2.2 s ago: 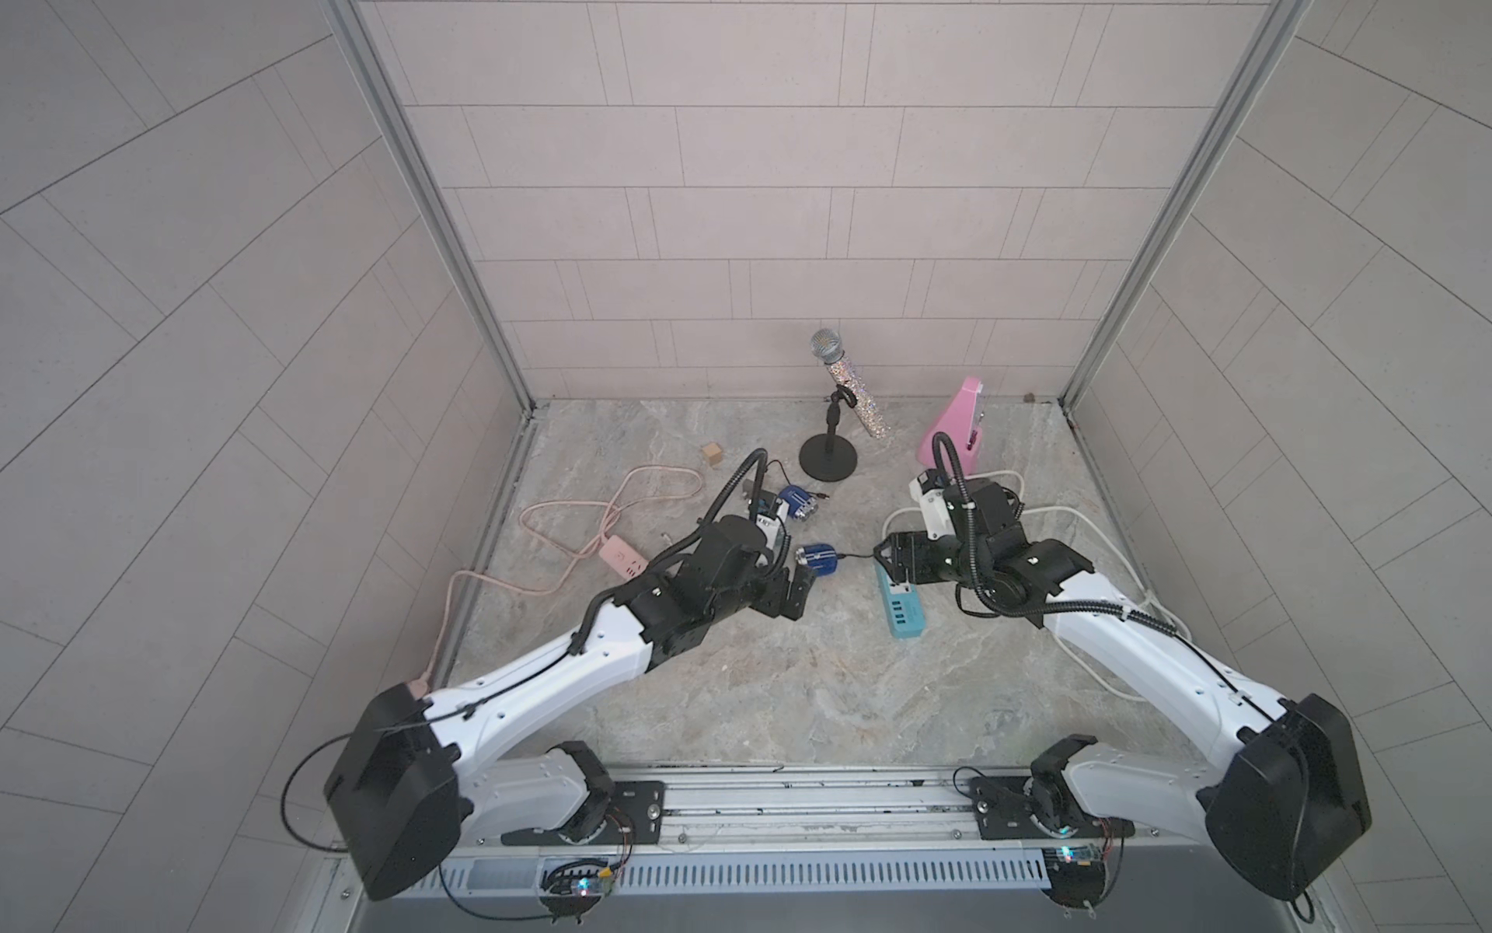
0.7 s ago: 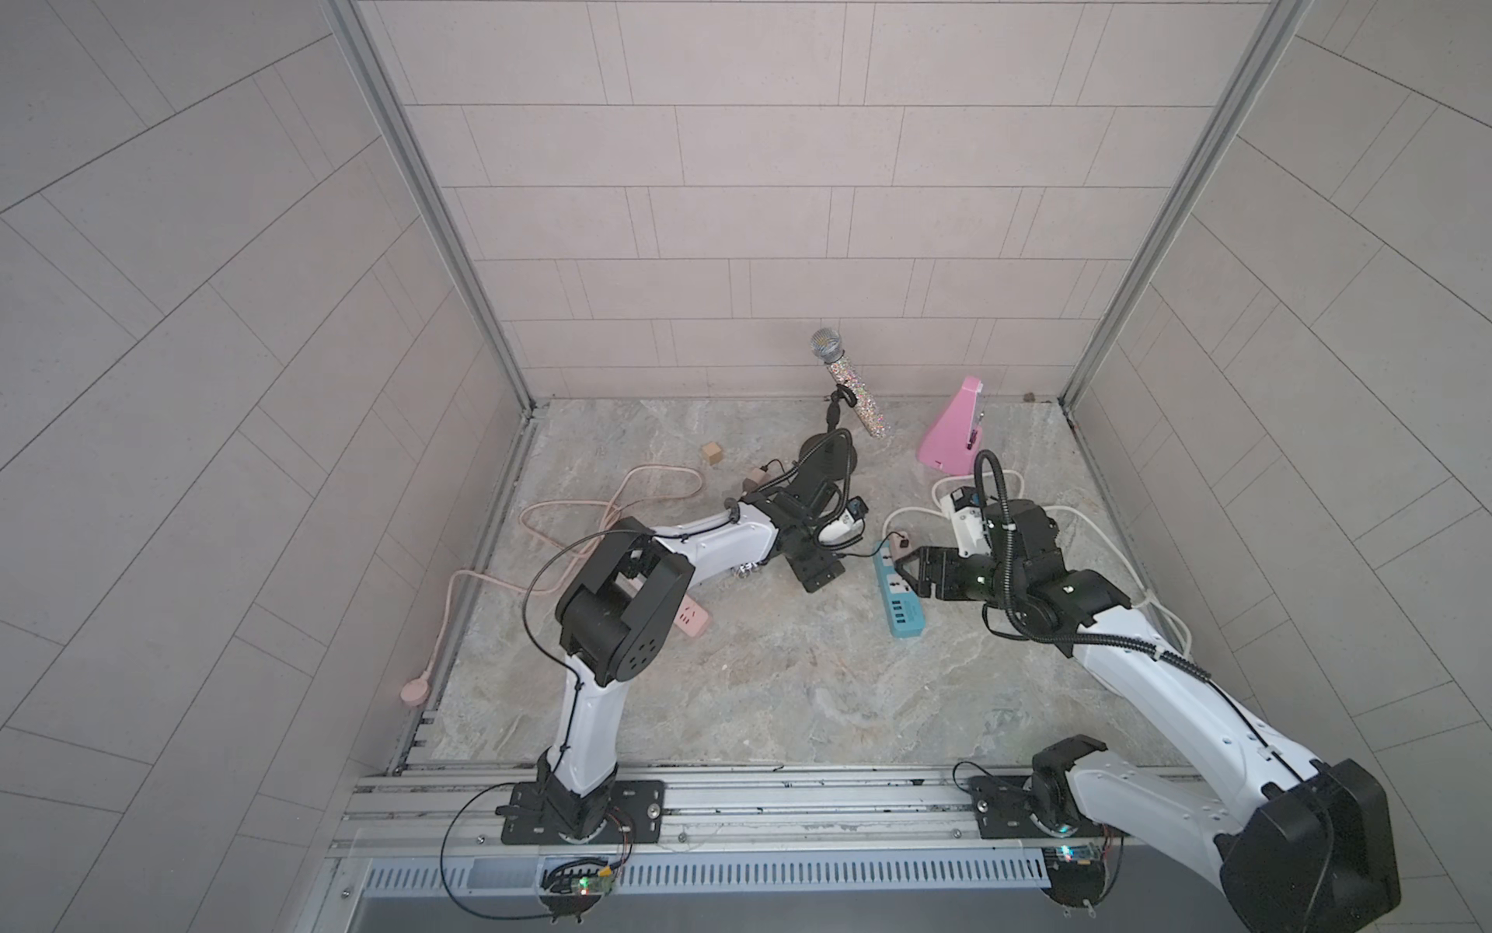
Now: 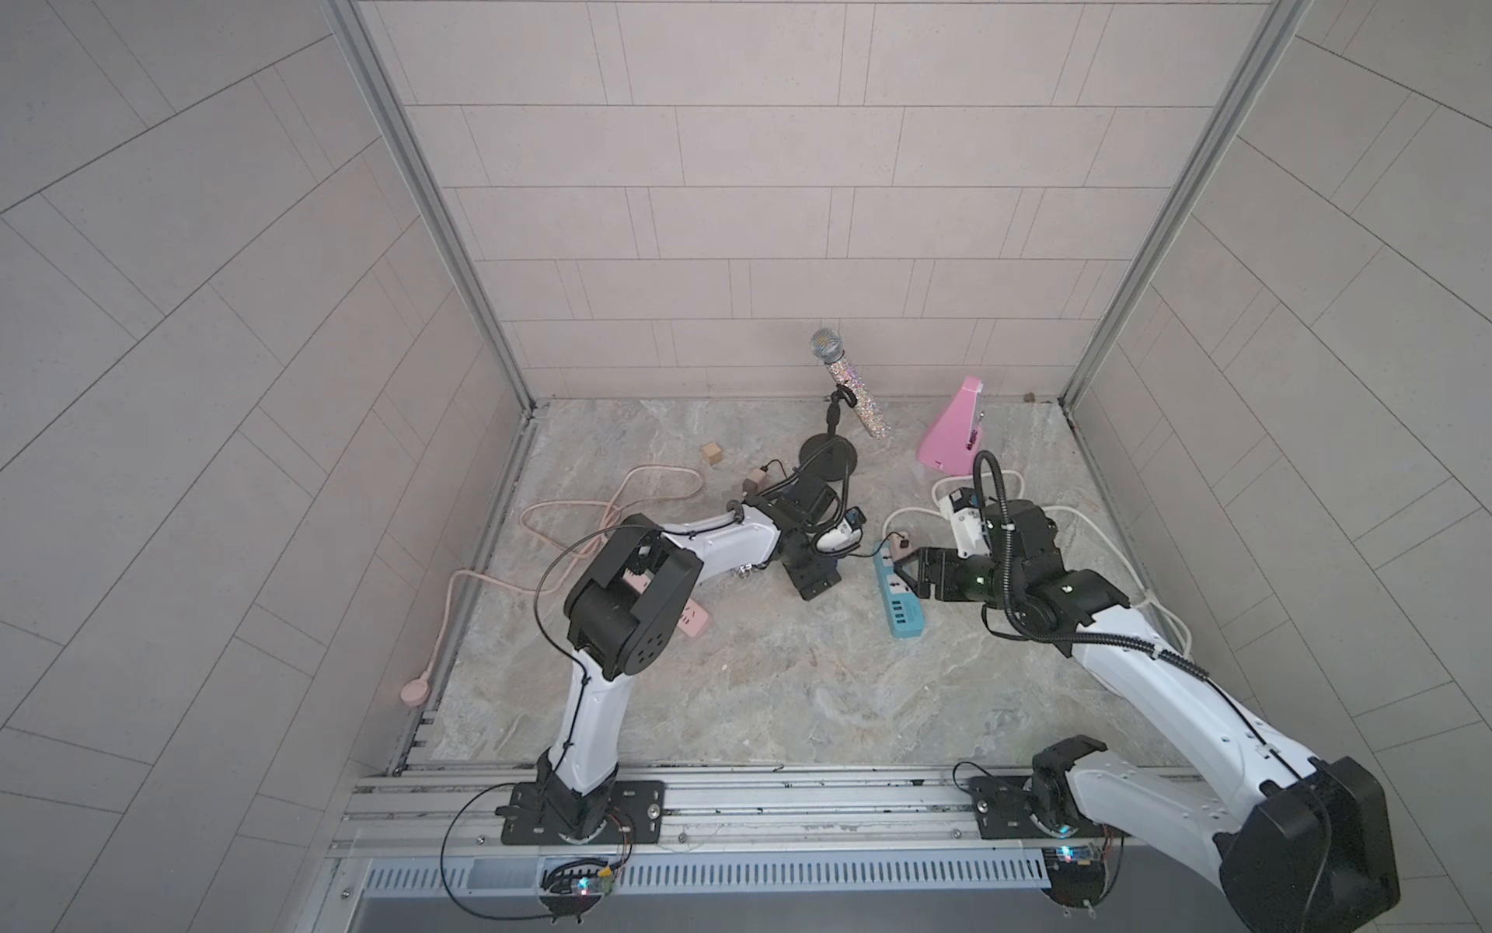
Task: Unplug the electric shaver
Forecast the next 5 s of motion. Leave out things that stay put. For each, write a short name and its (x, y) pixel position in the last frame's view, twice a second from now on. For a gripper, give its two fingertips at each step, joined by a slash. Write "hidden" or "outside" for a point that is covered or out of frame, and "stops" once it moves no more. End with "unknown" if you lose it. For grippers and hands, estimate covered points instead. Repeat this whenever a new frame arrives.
blue electric shaver: hidden hidden hidden (842, 541) (840, 555) (837, 566) stops
right gripper: (893, 562)/(900, 576) (895, 560)/(904, 576) (900, 557)/(909, 576) (887, 574)/(893, 585) (870, 566)/(874, 576) (856, 558)/(861, 567) stops

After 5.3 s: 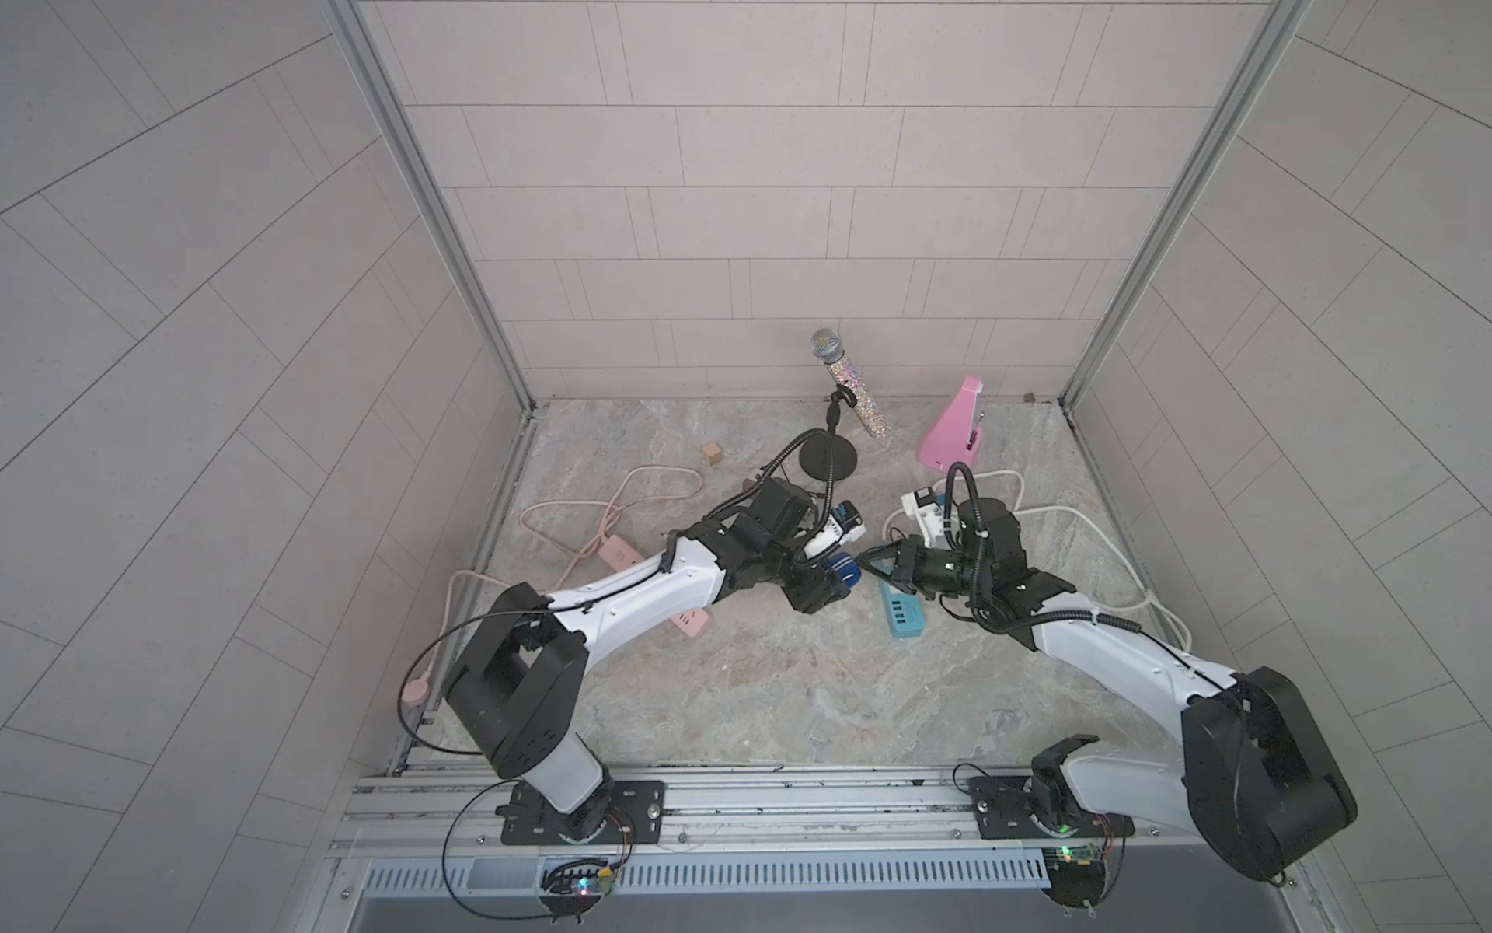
blue electric shaver: (839, 569) (840, 567) (842, 564) (845, 559) (848, 556) (837, 619) (818, 610) (802, 594) stops
left gripper: (849, 588)/(832, 557) (849, 585)/(833, 555) (849, 583)/(835, 553) (852, 577)/(838, 547) (855, 574)/(841, 544) (843, 639)/(832, 605) (819, 633)/(821, 600) (812, 613)/(802, 586) (816, 604)/(795, 580) stops
right gripper: (856, 555)/(858, 562) (856, 550)/(858, 557) (856, 546)/(858, 553) (861, 540)/(864, 547) (864, 537)/(867, 544) (908, 479)/(912, 486) (904, 490)/(906, 499) (887, 531)/(892, 540) (881, 562)/(887, 572) (886, 565)/(892, 578) (895, 546)/(904, 564)

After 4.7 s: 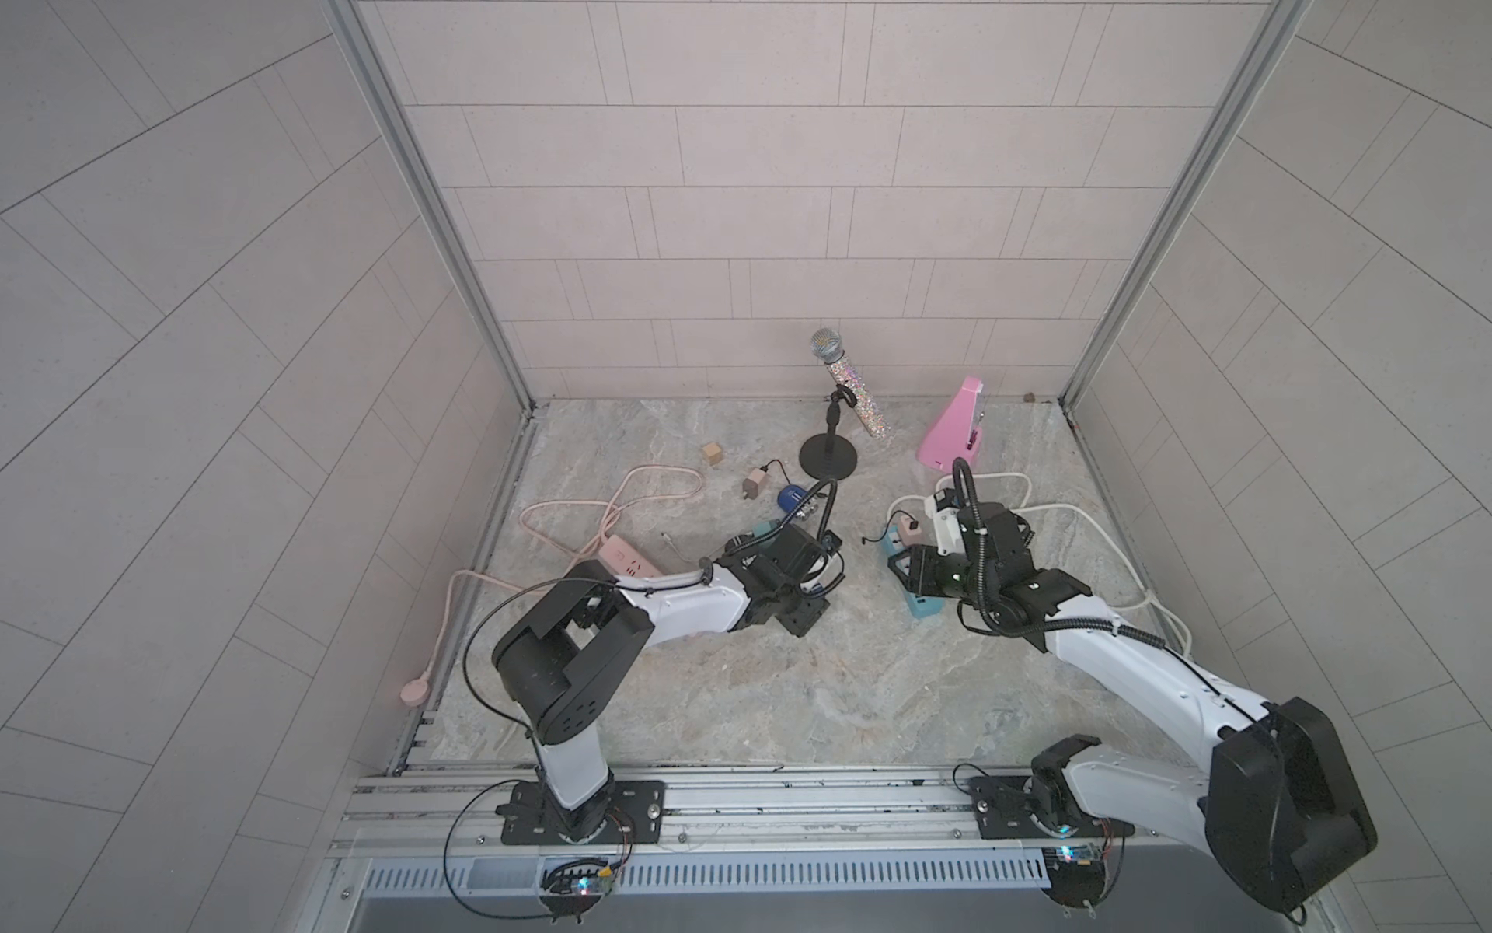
blue power strip: (911, 571) (911, 571) (911, 571) (910, 570) (903, 565) (900, 564) (894, 567) (881, 583) (874, 590) stops
left gripper: (825, 604)/(800, 578) (833, 604)/(808, 579) (854, 603)/(831, 581) (870, 603)/(849, 584) (872, 608)/(851, 589) (872, 609)/(851, 590) (874, 603)/(854, 586) stops
right gripper: (888, 560)/(895, 574) (897, 539)/(906, 558) (895, 529)/(902, 549) (892, 522)/(899, 543) (889, 520)/(896, 541) (886, 516)/(893, 537) (882, 517)/(889, 538) (875, 532)/(882, 553) (869, 541)/(877, 562) (868, 549)/(877, 570) (875, 554)/(883, 574)

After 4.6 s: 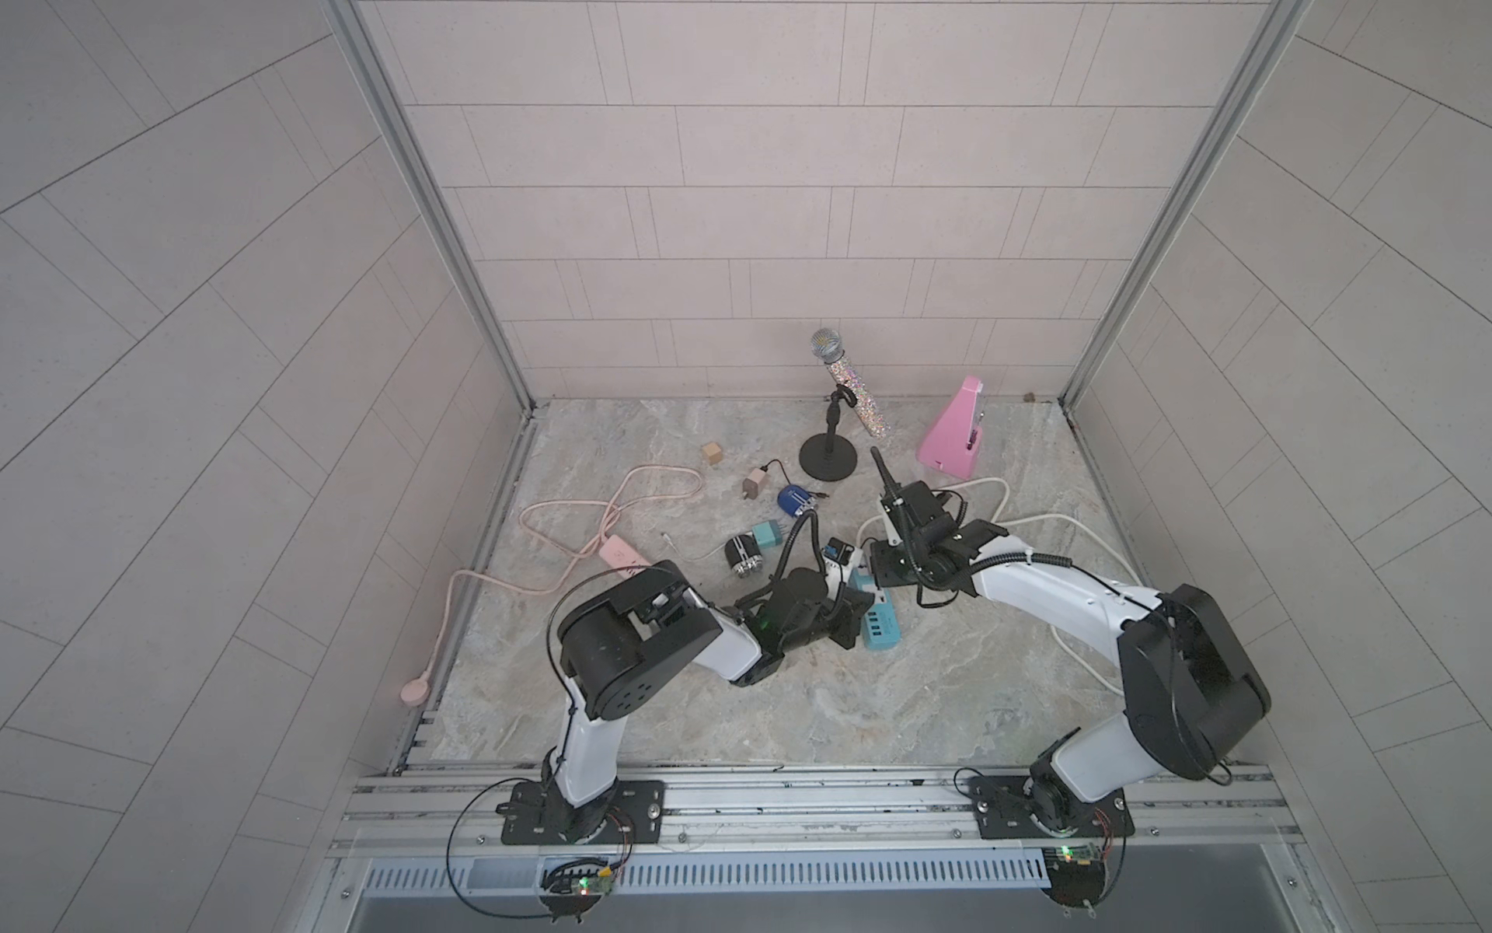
pink charger with black cable: hidden hidden hidden hidden hidden (888, 555) (884, 557) (899, 535) (899, 521) (859, 515) (816, 522)
left gripper: (872, 599)/(853, 585) (878, 594)/(858, 583) (881, 590)/(861, 580) (881, 590)/(863, 578) (882, 589)/(863, 578) (883, 588)/(865, 576) (881, 583)/(863, 574) (869, 575)/(851, 567) (873, 564)/(854, 557) (860, 559)/(839, 554) (818, 575)/(798, 566)
right gripper: (867, 550)/(877, 571) (876, 555)/(884, 574) (882, 557)/(888, 576) (881, 557)/(887, 576) (878, 560)/(889, 574) (881, 562)/(897, 569) (877, 566)/(895, 569) (895, 544)/(912, 539) (894, 531)/(909, 524) (855, 524)/(868, 516) (813, 529)/(825, 519)

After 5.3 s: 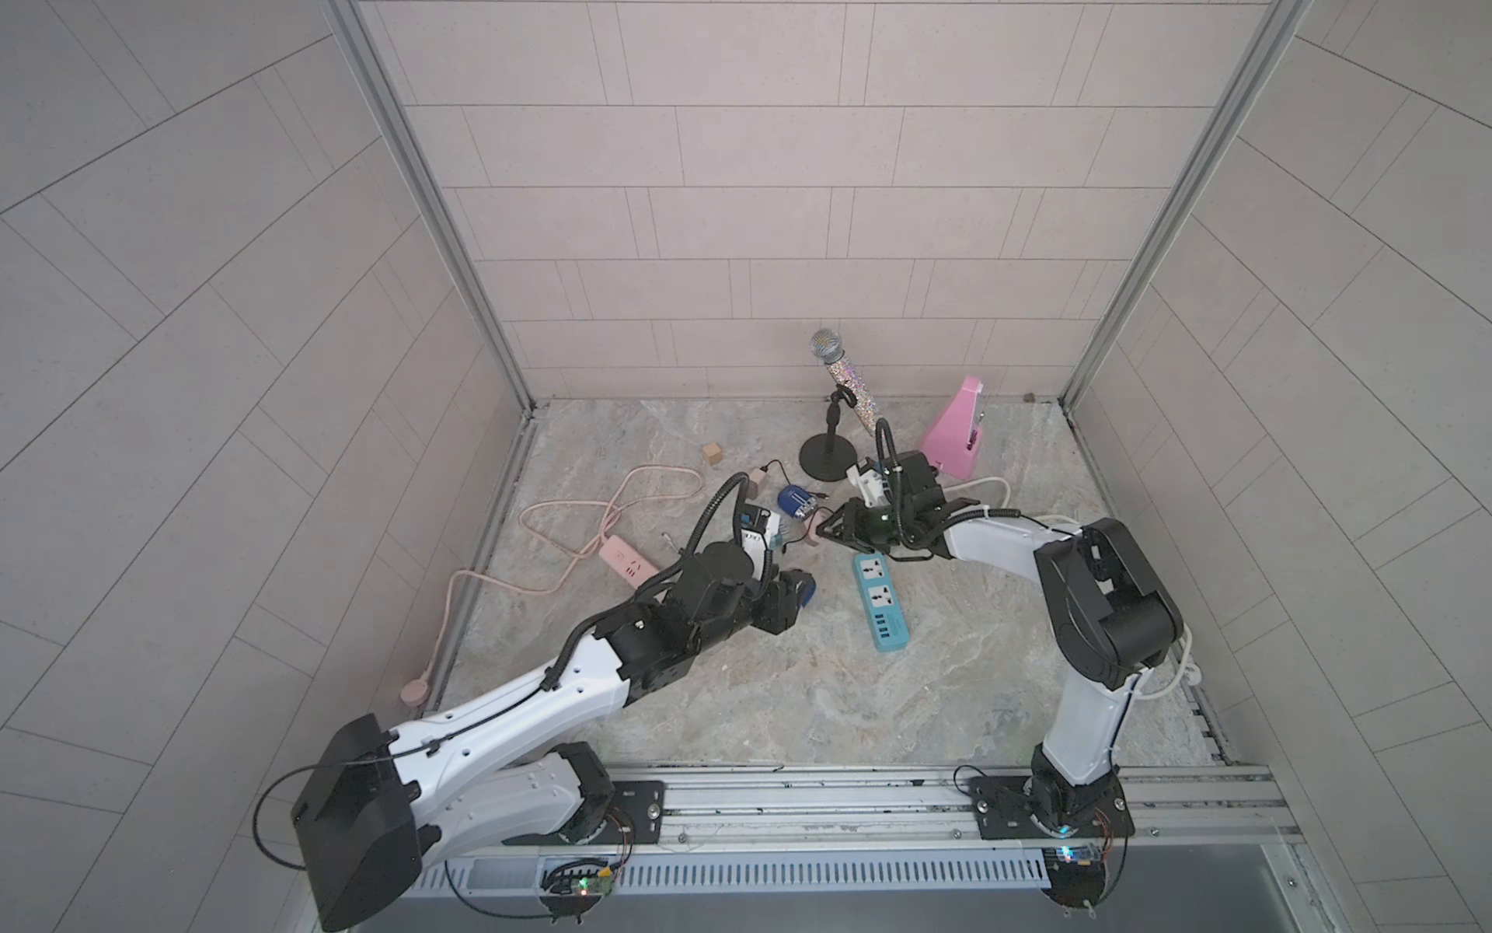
blue power strip: (879, 599) (881, 599) (889, 601) (893, 602) (893, 602) (894, 602) (905, 602) (928, 598) stops
left gripper: (804, 583)/(786, 571) (800, 585)/(782, 573) (800, 585)/(781, 574) (797, 585)/(778, 574) (789, 587)/(772, 575) (782, 587)/(766, 576) (773, 585)/(756, 576) (739, 566)/(715, 559) (663, 530)/(635, 527) (613, 539)/(594, 536) (629, 529)/(606, 534)
right gripper: (816, 532)/(828, 520) (824, 542)/(837, 528) (831, 539)/(845, 523) (832, 556)/(843, 538) (837, 579)/(845, 559) (838, 594)/(844, 571) (843, 596)/(847, 570) (869, 560)/(875, 536) (990, 557)/(1002, 527) (977, 550)/(984, 520) (956, 562)/(961, 527)

